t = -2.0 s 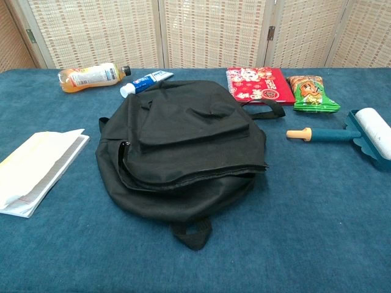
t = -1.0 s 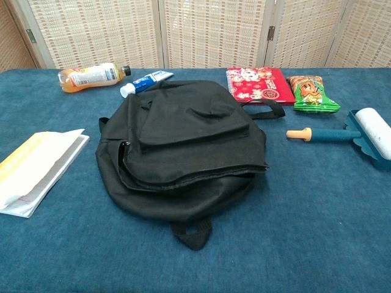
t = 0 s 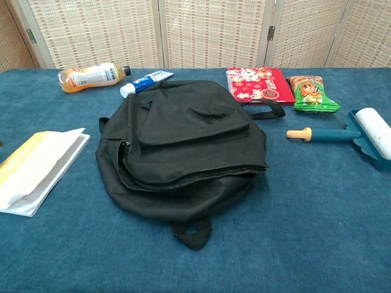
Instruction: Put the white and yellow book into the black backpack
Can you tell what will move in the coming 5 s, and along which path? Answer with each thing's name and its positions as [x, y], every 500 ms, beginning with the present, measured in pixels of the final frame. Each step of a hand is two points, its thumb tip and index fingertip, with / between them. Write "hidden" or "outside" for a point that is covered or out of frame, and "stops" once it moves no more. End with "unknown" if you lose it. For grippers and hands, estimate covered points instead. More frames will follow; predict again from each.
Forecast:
white and yellow book: [33, 171] [44, 168] [48, 167] [48, 167] [48, 167] [49, 166] [50, 166] [52, 165] [59, 164] [67, 158] [78, 151]
left robot hand: [0, 198]/[2, 144] [6, 197]/[33, 141] [3, 193]/[29, 136] [0, 199]/[25, 144] [0, 201]/[34, 151] [0, 201]/[38, 153] [0, 200]/[39, 154] [4, 197]/[42, 154] [15, 195]/[47, 156] [29, 181]/[55, 150] [49, 176]/[71, 149]

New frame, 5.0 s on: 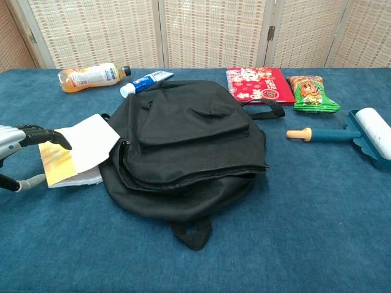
white and yellow book: [78, 151] [86, 143] [92, 137] [93, 136] [92, 133] [71, 131] [32, 124] [38, 110] [47, 106] [51, 104] [54, 99]
left robot hand: [49, 176]/[71, 149] [60, 162]/[84, 142] [71, 158]/[90, 137] [75, 153]/[80, 140] [75, 149]/[75, 142] [53, 133]/[50, 127] [10, 103]/[5, 96] [6, 85]/[0, 76] [13, 80]/[6, 67] [14, 78]/[6, 64] [14, 73]/[3, 57]
right robot hand: outside outside outside outside outside outside outside [343, 175]/[295, 93] [250, 176]/[216, 132] [213, 168]/[195, 152] [198, 139]/[186, 133]

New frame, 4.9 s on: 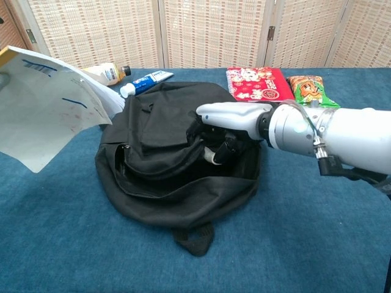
white and yellow book: [50, 102] [70, 90] [140, 104] [175, 133] [179, 152] [172, 151] [159, 122] [169, 145] [164, 152] [163, 141] [171, 137]
black backpack: [180, 156] [180, 154] [178, 145] [176, 137] [174, 135] [174, 134] [173, 134] [172, 134] [171, 133] [170, 131] [168, 128]
left robot hand: [10, 76]/[0, 61] [30, 60]/[14, 43] [102, 73]/[87, 58] [147, 109]/[140, 97] [166, 137]/[163, 127] [169, 136]/[167, 128] [162, 103]/[159, 94] [187, 144]/[186, 137] [193, 171]/[193, 164] [196, 161]/[196, 155] [204, 150]/[203, 145]
right robot hand: [203, 148]/[190, 142] [177, 103]/[168, 96] [157, 67]/[148, 60] [147, 54]/[140, 46] [141, 51]/[134, 42] [139, 50]/[133, 41] [140, 51]/[134, 41] [139, 51]/[134, 41] [138, 49]/[132, 40] [135, 43]/[129, 33] [133, 37]/[127, 27]

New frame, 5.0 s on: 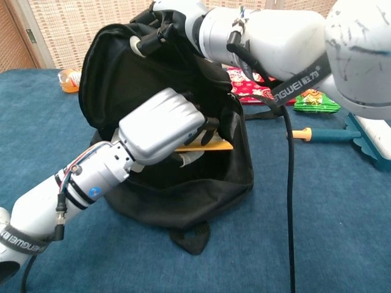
white and yellow book: [171, 137] [164, 134] [171, 134] [170, 143] [171, 147] [172, 148] [172, 150] [172, 151] hidden hidden hidden
black backpack: [168, 128] [167, 127] [167, 125] [168, 125] [170, 129] [170, 134] [172, 147] [174, 150] [178, 155] stops
left robot hand: [204, 150]/[203, 145] [193, 136]/[192, 131] [190, 142]/[201, 121] [196, 148]/[204, 110] [171, 148]/[174, 105] [125, 137]/[121, 94] [87, 132]/[83, 93] [81, 136]/[80, 97] [79, 137]/[80, 98] [60, 125]/[60, 87] [27, 114]/[27, 76]
right robot hand: [133, 37]/[127, 27] [132, 37]/[127, 27] [133, 34]/[129, 24] [143, 34]/[139, 23] [147, 39]/[143, 29] [148, 50]/[143, 40] [150, 104]/[138, 93] [146, 165]/[122, 133] [176, 198]/[136, 129] [231, 138]/[195, 67] [348, 86]/[323, 25]

